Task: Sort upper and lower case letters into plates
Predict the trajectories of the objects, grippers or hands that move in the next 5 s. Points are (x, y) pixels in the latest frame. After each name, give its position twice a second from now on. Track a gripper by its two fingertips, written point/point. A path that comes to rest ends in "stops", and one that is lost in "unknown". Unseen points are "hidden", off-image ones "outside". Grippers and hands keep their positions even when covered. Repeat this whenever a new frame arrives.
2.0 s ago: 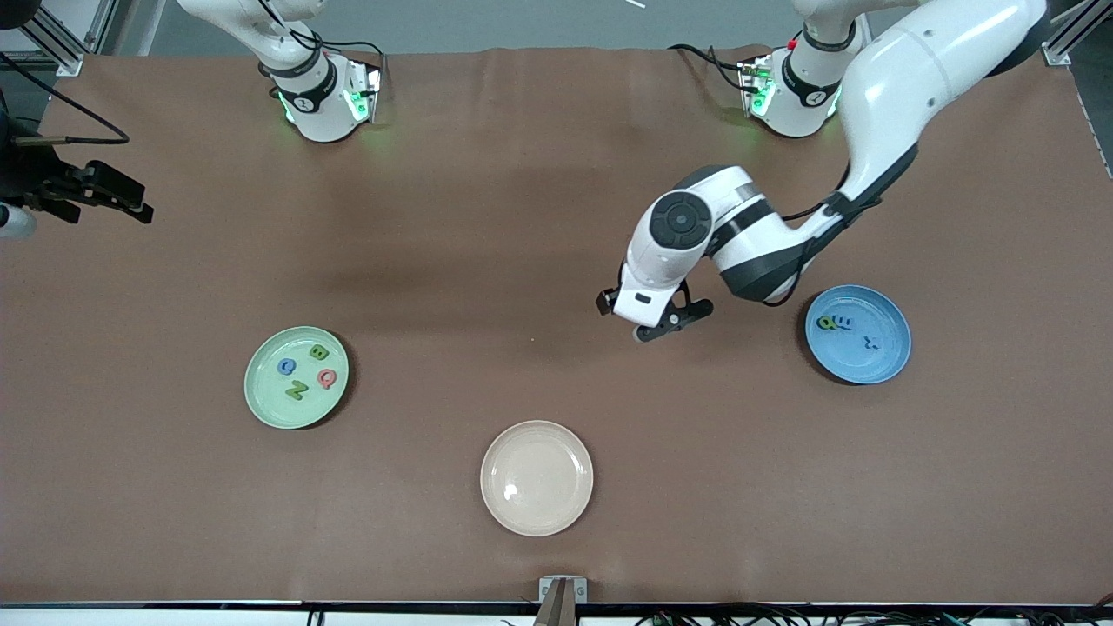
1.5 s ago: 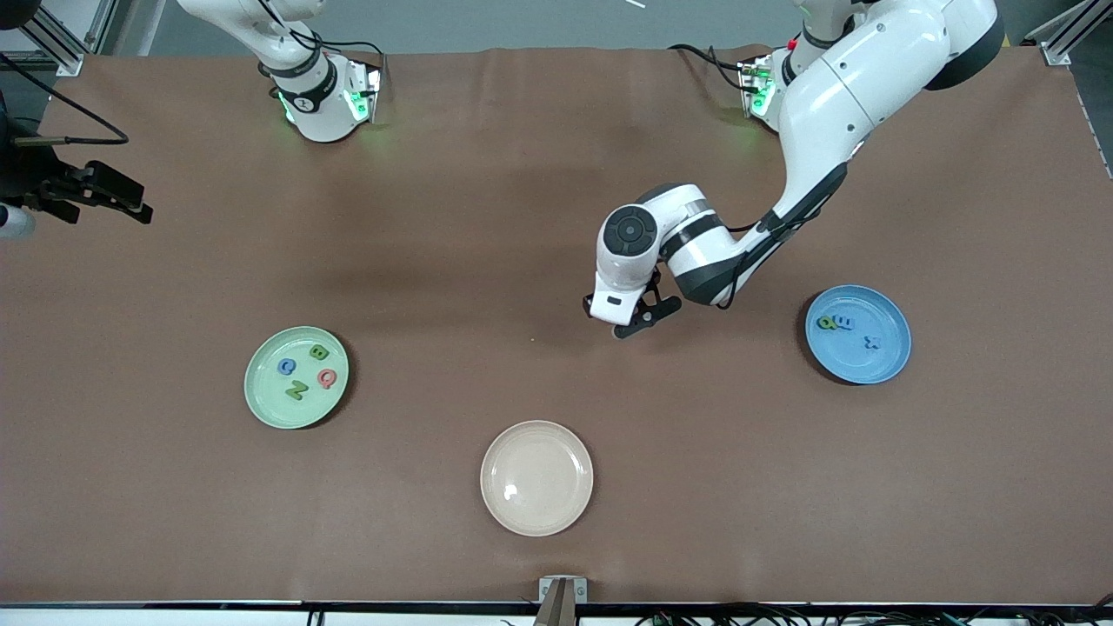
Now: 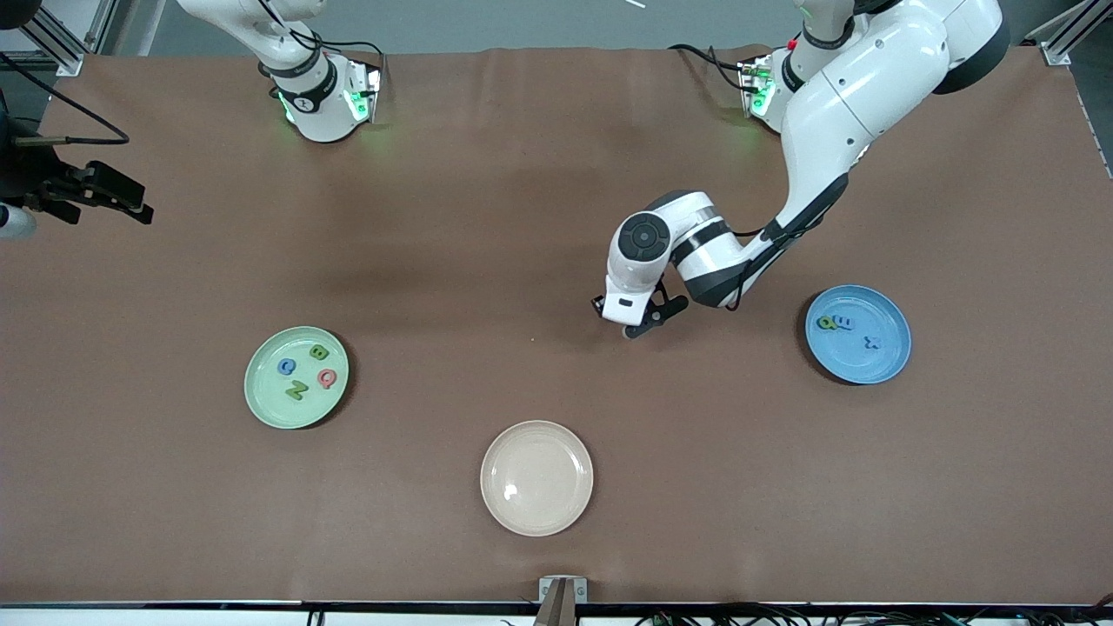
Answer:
robot's left gripper: (607, 310)/(636, 293) (610, 308)/(633, 295) (609, 306)/(627, 295) (610, 303)/(620, 297) (607, 300)/(618, 294) (667, 291)/(680, 287) (795, 309)/(809, 308) (846, 322)/(861, 324) (848, 334)/(861, 337) (841, 348)/(854, 351) (841, 353)/(856, 356)

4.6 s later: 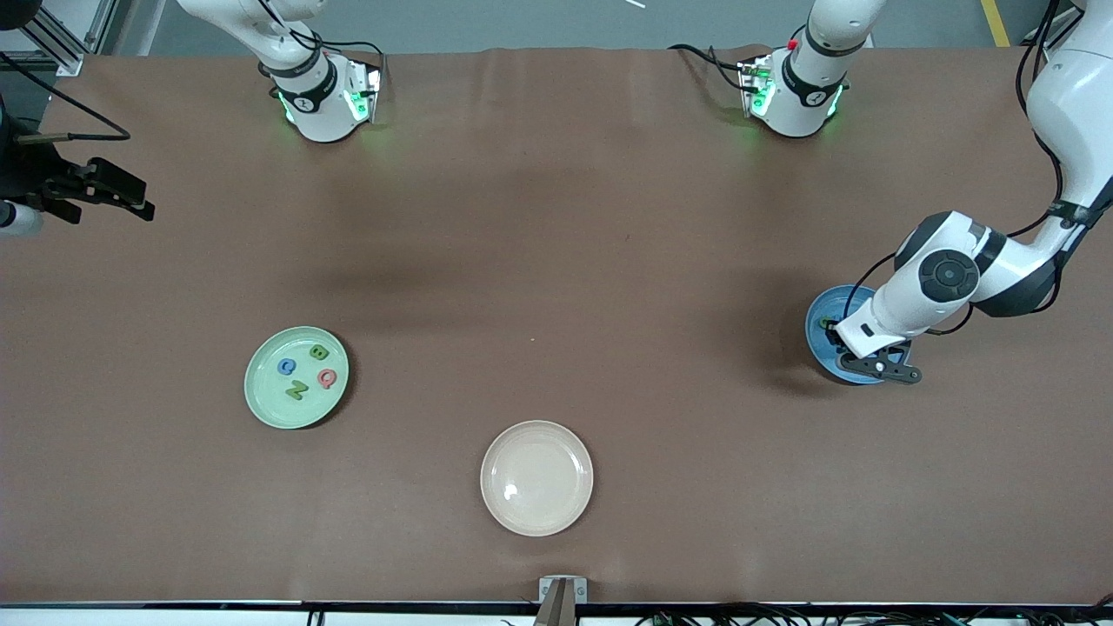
robot's left gripper: (841, 350)/(854, 353) (839, 353)/(858, 356) (829, 351)/(877, 360) (837, 341)/(888, 349) (882, 321)/(940, 333) (910, 293)/(973, 302) (949, 276)/(1017, 283) (928, 275)/(996, 281) (918, 277)/(985, 282) (905, 273)/(974, 280) (905, 274)/(974, 279)

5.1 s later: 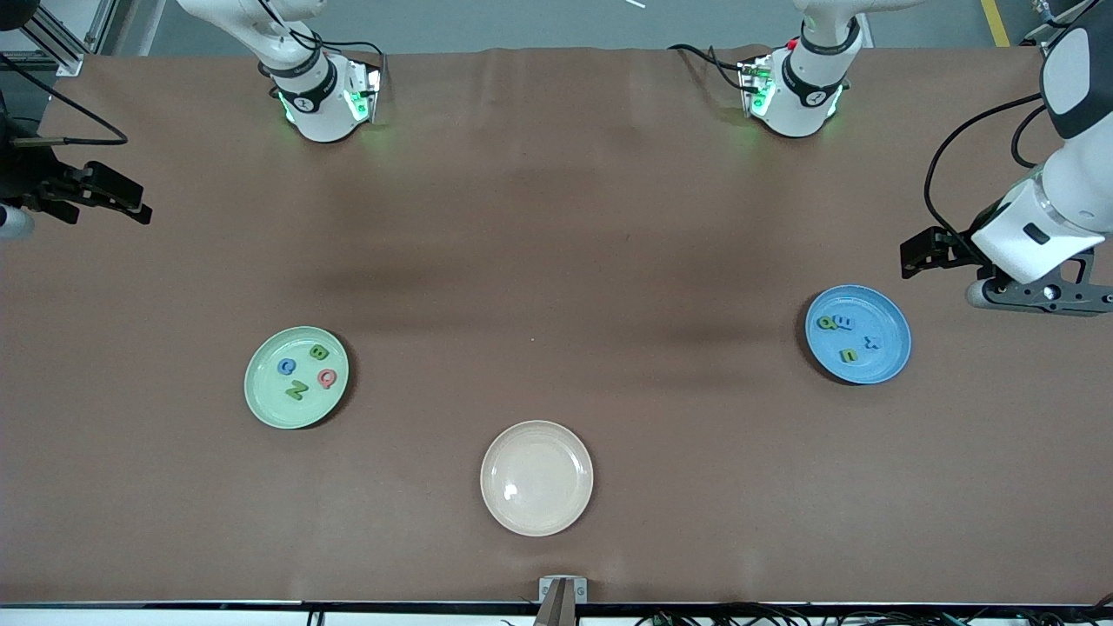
robot's left gripper: (905, 274)/(975, 280) (907, 273)/(976, 279) (910, 266)/(979, 272) (919, 278)/(986, 269) (921, 282)/(990, 278) (948, 284)/(1021, 281) (961, 267)/(1037, 265) (957, 280)/(1031, 278) (949, 271)/(1024, 272) stops

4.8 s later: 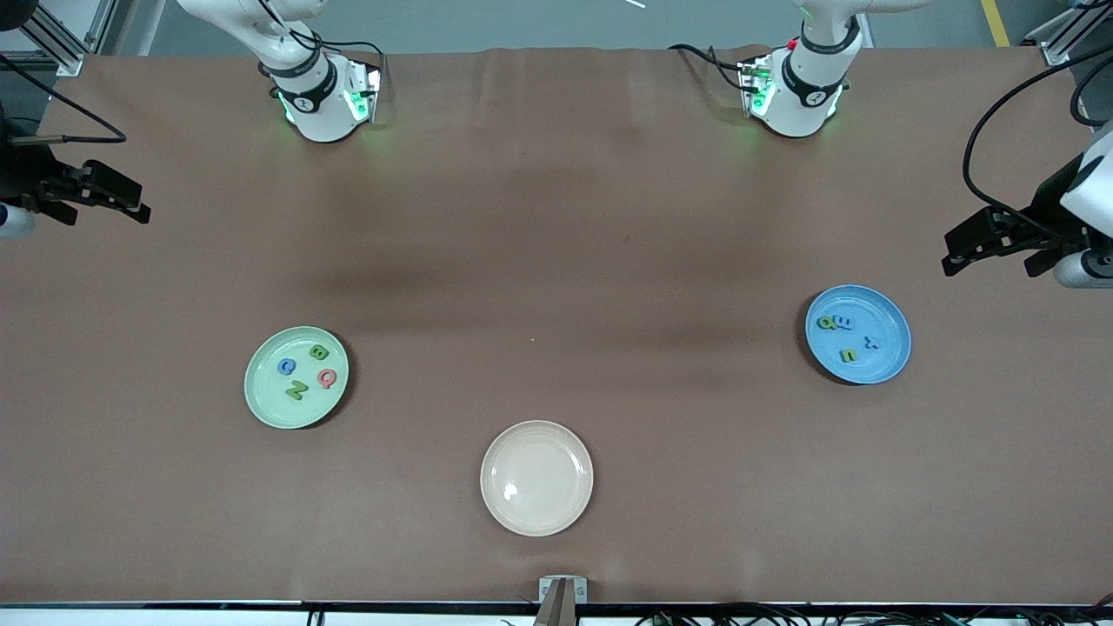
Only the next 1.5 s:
robot's left gripper: (948, 271)/(1023, 272) (946, 254)/(1022, 254) (954, 242)/(1030, 242) (954, 242)/(1031, 242)

